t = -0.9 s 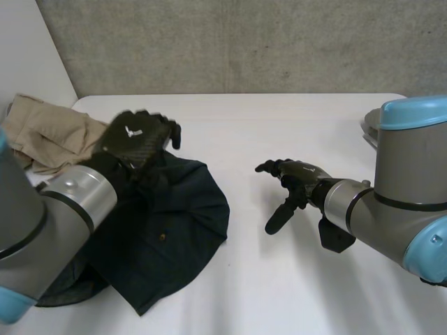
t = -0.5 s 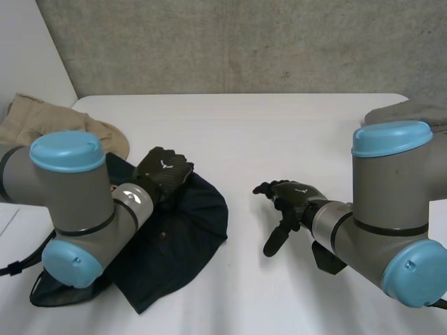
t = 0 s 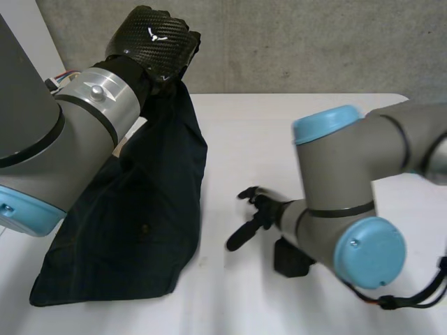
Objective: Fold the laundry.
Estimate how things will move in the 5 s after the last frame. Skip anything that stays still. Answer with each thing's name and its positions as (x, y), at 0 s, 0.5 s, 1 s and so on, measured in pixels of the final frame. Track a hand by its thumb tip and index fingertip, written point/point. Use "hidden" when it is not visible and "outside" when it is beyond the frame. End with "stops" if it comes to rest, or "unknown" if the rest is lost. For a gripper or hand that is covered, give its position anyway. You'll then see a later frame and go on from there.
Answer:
black shorts: (133, 215) (158, 183) (223, 85) (209, 170) (228, 59) (226, 121) (221, 157) (216, 153) (238, 204) (250, 228) (246, 211)
left robot hand: (175, 84)/(186, 70) (161, 52)/(170, 40) outside (161, 148)/(168, 135) outside outside (146, 142)/(154, 130) (141, 148)/(149, 141) (145, 209)/(157, 202) (152, 247)/(165, 238) (155, 251)/(168, 240)
right robot hand: (229, 248)/(238, 196) (244, 208)/(246, 186) (309, 24)/(303, 13) (282, 161)/(273, 149) outside outside (292, 198)/(282, 181) (299, 179)/(288, 164) (324, 209)/(314, 196) (333, 238)/(323, 226) (331, 232)/(320, 220)

